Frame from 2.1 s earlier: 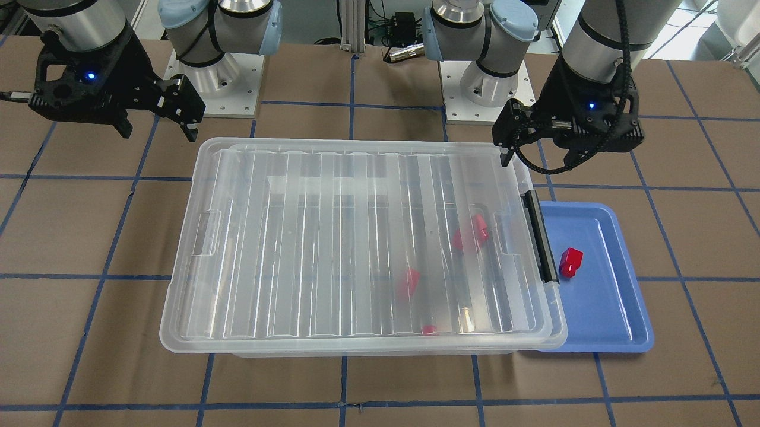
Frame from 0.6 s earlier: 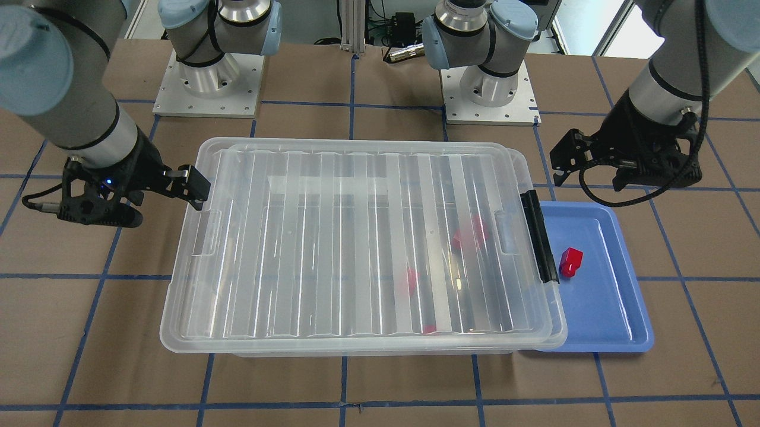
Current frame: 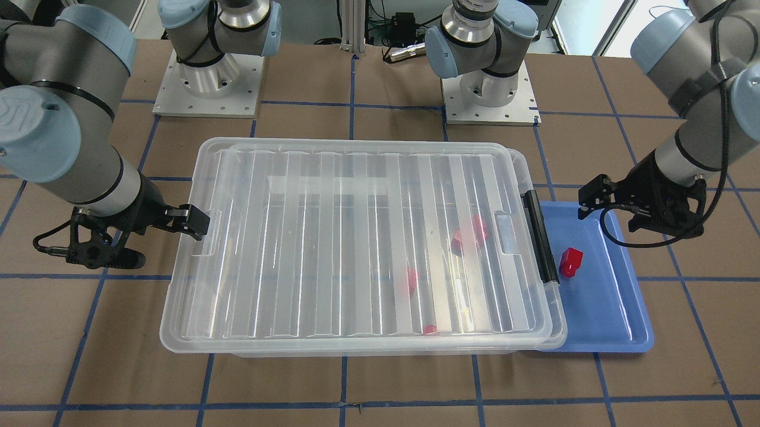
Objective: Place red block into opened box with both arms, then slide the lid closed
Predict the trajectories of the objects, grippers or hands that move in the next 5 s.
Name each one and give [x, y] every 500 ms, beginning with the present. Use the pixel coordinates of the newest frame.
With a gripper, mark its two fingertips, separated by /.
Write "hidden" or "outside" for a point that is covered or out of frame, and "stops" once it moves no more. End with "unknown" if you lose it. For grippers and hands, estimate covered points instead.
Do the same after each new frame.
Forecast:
clear plastic lid: [357, 243] [355, 243] [352, 243] [339, 243] [321, 243] [306, 243] [288, 243] [267, 243] [253, 243] [245, 243] [241, 243]
red block: [571, 262] [571, 262] [571, 262] [571, 262] [572, 263] [573, 265] [583, 261] [602, 252] [587, 242] [541, 232] [506, 231]
robot's left gripper: [627, 226]/[581, 215] [608, 248]/[566, 235] [595, 257]/[555, 244] [596, 259]/[557, 247] [588, 259]/[552, 249] [586, 268]/[556, 260] [580, 270]/[565, 266] [610, 259]/[594, 255] [600, 243]/[582, 239] [553, 229]/[534, 228] [512, 229]/[494, 228]
robot's right gripper: [201, 235]/[149, 230] [190, 240]/[140, 233] [190, 242]/[139, 236] [176, 245]/[125, 238] [155, 251]/[105, 242] [137, 253]/[86, 244] [115, 253]/[63, 245] [92, 251]/[39, 245] [80, 253]/[26, 246] [71, 255]/[15, 249] [67, 254]/[12, 247]

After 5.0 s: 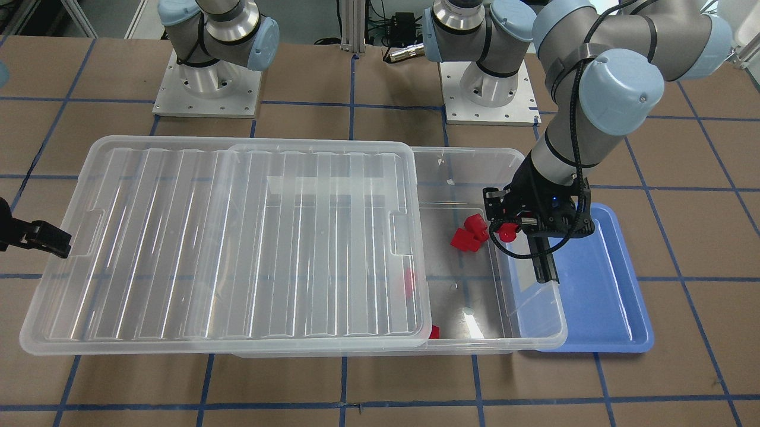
red block: [507, 230] [490, 243] [473, 255] [467, 258] [461, 260] [455, 262] stops
robot's left gripper: [513, 228]/[495, 228] [500, 238]/[482, 238] [479, 254]/[462, 253] [477, 259]/[461, 258] [474, 259]/[457, 259] [488, 259]/[450, 259] [509, 252]/[461, 252] [536, 210]/[481, 208] [565, 180]/[506, 177] [572, 182]/[513, 176] [564, 179]/[506, 173]
robot's right gripper: [68, 254]/[12, 247] [57, 245]/outside [51, 219]/outside [74, 205]/[9, 199] [81, 206]/[16, 200] [81, 207]/[17, 201] [81, 207]/[17, 200] [82, 207]/[18, 201] [70, 217]/[8, 209] [33, 240]/outside [42, 249]/outside

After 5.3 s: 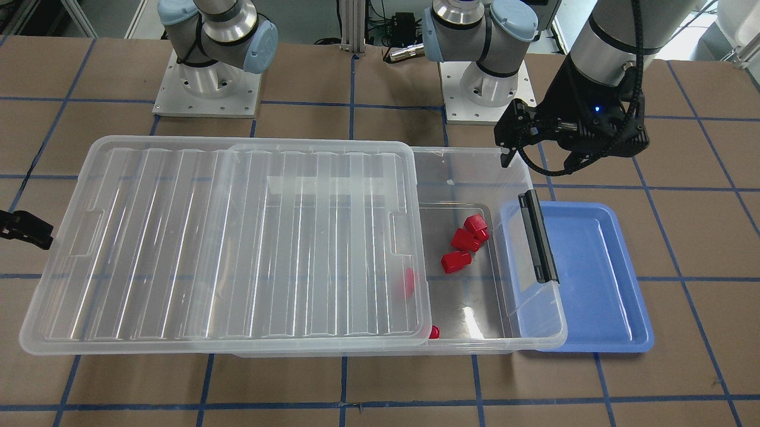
clear plastic lid: [241, 243] [243, 243] [266, 243] [293, 243] [320, 243] [341, 243] [347, 243] stops
robot's right gripper: [49, 246]/outside [59, 241]/[5, 235] [81, 241]/[27, 232] [117, 244]/[64, 233] [146, 247]/[95, 233] [161, 248]/[111, 234] [168, 248]/[118, 234] [165, 245]/[113, 231] [160, 204]/[105, 191] [196, 178]/[139, 169] [207, 175]/[151, 167]

